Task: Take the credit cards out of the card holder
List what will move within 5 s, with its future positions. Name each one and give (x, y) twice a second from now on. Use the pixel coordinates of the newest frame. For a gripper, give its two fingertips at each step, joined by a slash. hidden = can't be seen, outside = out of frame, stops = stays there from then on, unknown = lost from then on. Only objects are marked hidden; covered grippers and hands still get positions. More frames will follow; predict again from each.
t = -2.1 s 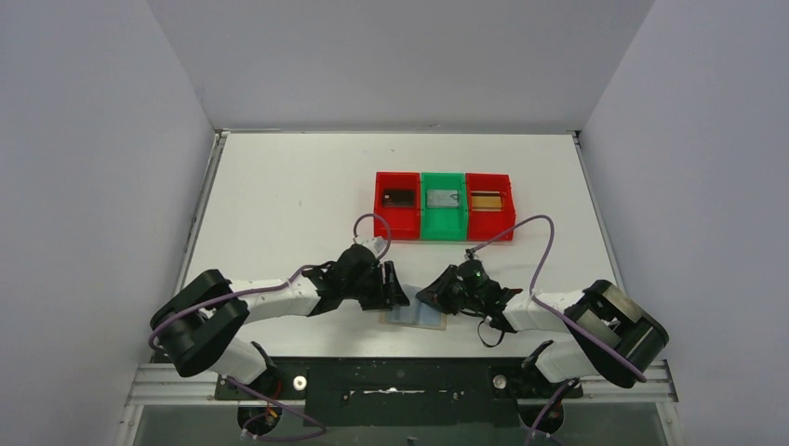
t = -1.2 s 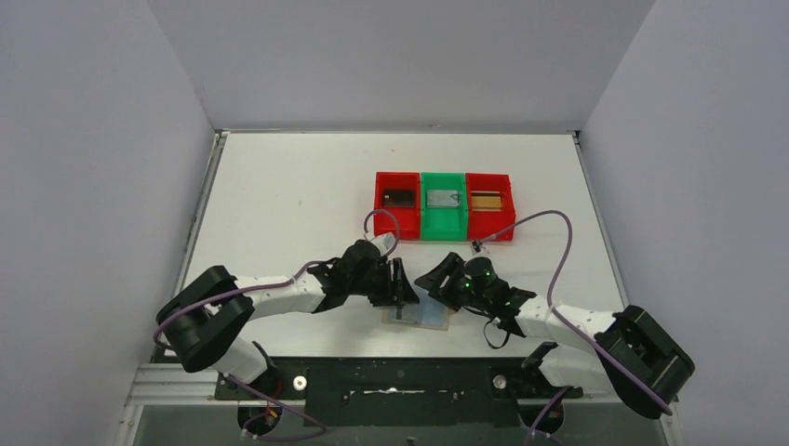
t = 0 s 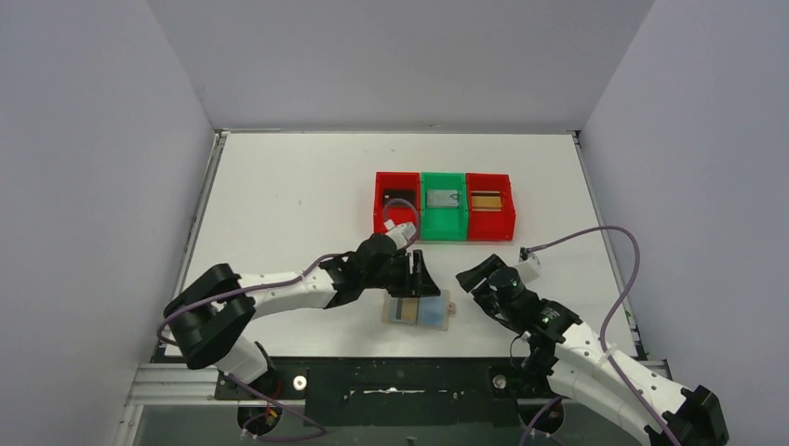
robot's left gripper: (426, 291)/(439, 292) (351, 273)/(377, 265) (348, 283)/(370, 276) (376, 295)/(390, 293) (394, 299)/(403, 299) (395, 305)/(399, 305) (394, 305)/(395, 305) (394, 305)/(394, 305) (394, 305)/(394, 305) (388, 305)/(389, 305) (396, 295)/(407, 295)
robot's right gripper: (459, 277)/(471, 289) (444, 267)/(462, 283) (419, 280)/(433, 292) (412, 289)/(422, 297) (411, 296)/(418, 302) (412, 299)/(416, 302) (415, 302)/(415, 302) stops

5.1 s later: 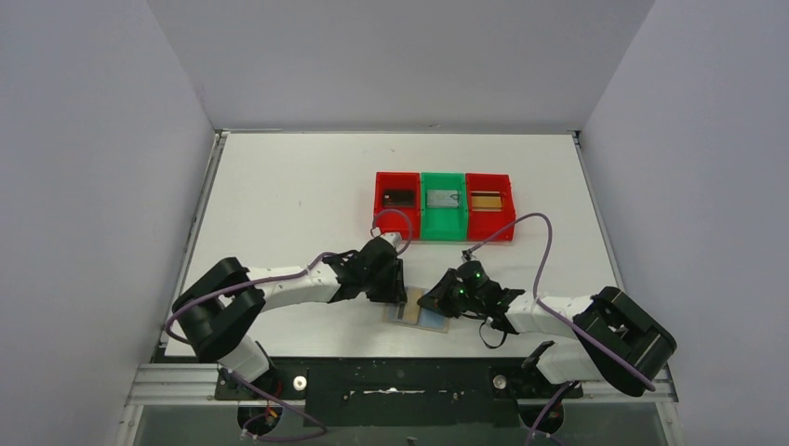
robot's left gripper: (398, 299)/(406, 299) (399, 300)/(399, 300) (399, 300)/(399, 300) (396, 302)/(396, 302) (390, 304)/(392, 304) (379, 297)/(390, 297) (371, 294)/(385, 293) (368, 293)/(383, 291) (369, 295)/(384, 294) (387, 304)/(398, 304) (395, 308)/(401, 308)
robot's right gripper: (419, 301)/(420, 302) (416, 297)/(421, 301) (418, 304)/(419, 305) (423, 299)/(424, 300) (422, 286)/(430, 290) (442, 237)/(461, 247) (424, 222)/(449, 230) (399, 220)/(423, 224) (399, 224)/(424, 226) (415, 282)/(429, 286) (407, 296)/(414, 300)

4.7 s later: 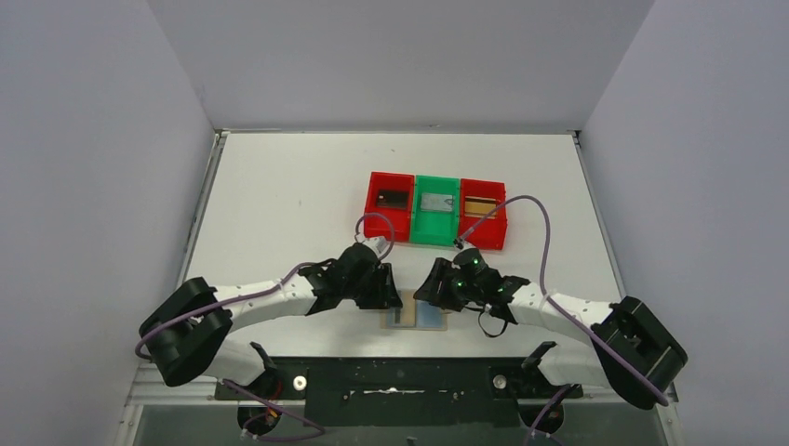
robot's right gripper: (415, 296)/(427, 301) (407, 297)/(415, 301) (411, 303)/(416, 305) (419, 305)/(419, 305) (423, 305)/(427, 307) (420, 308)/(422, 309) (425, 310)/(428, 312) (423, 312)/(425, 313) (427, 314)/(427, 314) (432, 319)/(433, 319) (424, 306)/(431, 312)

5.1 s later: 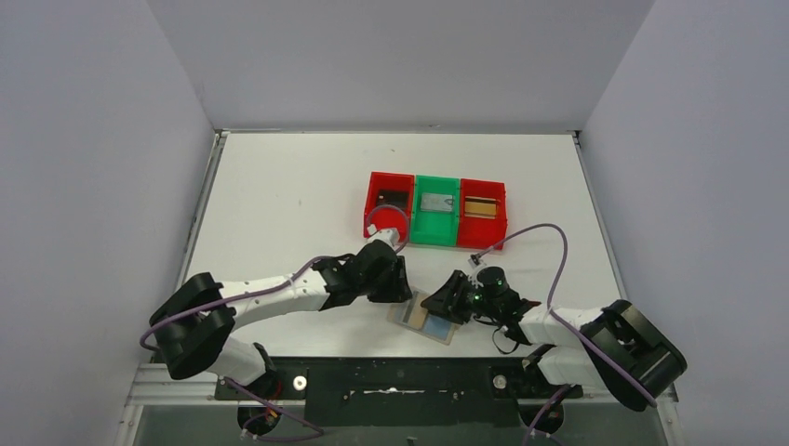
robot's left gripper: (398, 295)/(409, 295) (401, 305)/(409, 306) (404, 305)/(404, 305) (404, 305)/(404, 305) (410, 307)/(410, 307) (418, 306)/(420, 306) (423, 306)/(427, 306) (420, 315)/(424, 315) (421, 319)/(424, 319) (414, 314)/(420, 315) (374, 295)/(383, 293)

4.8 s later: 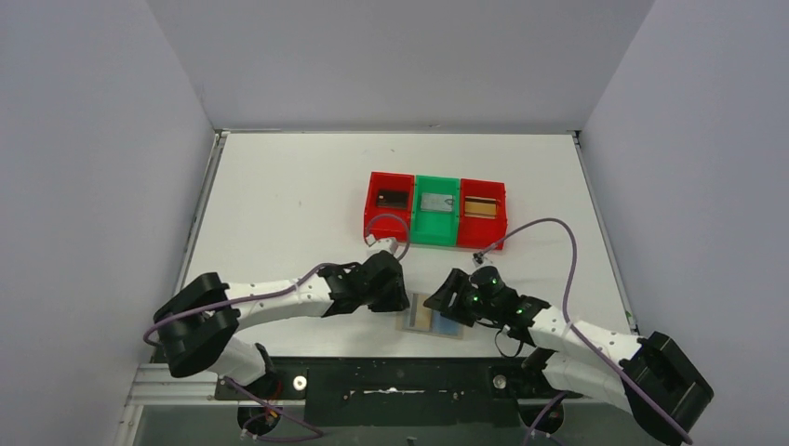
robot's left gripper: (399, 304)/(407, 304) (356, 290)/(364, 287) (353, 294)/(361, 290) (367, 296)/(375, 294) (406, 300)/(414, 299) (404, 302)/(412, 301) (407, 305)/(408, 305) (406, 305)/(406, 305) (402, 307)/(402, 307) stops
robot's right gripper: (425, 304)/(439, 312) (411, 307)/(434, 309) (419, 306)/(420, 306) (424, 306)/(424, 306) (424, 306)/(424, 306) (425, 306)/(425, 306) (425, 306)/(425, 306) (423, 303)/(429, 306) (420, 305)/(422, 306) (425, 306)/(425, 306) (430, 307)/(430, 307)

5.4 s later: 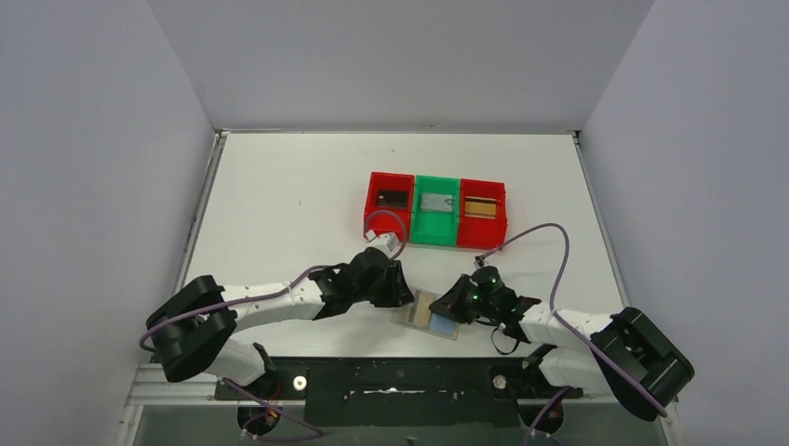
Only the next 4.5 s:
robot's left gripper: (408, 298)/(413, 298) (410, 306)/(416, 307) (419, 308)/(424, 308) (411, 300)/(416, 300) (364, 290)/(370, 288) (366, 290)/(372, 289) (397, 300)/(403, 299) (404, 311)/(409, 310) (403, 299)/(410, 298) (402, 303)/(410, 302)

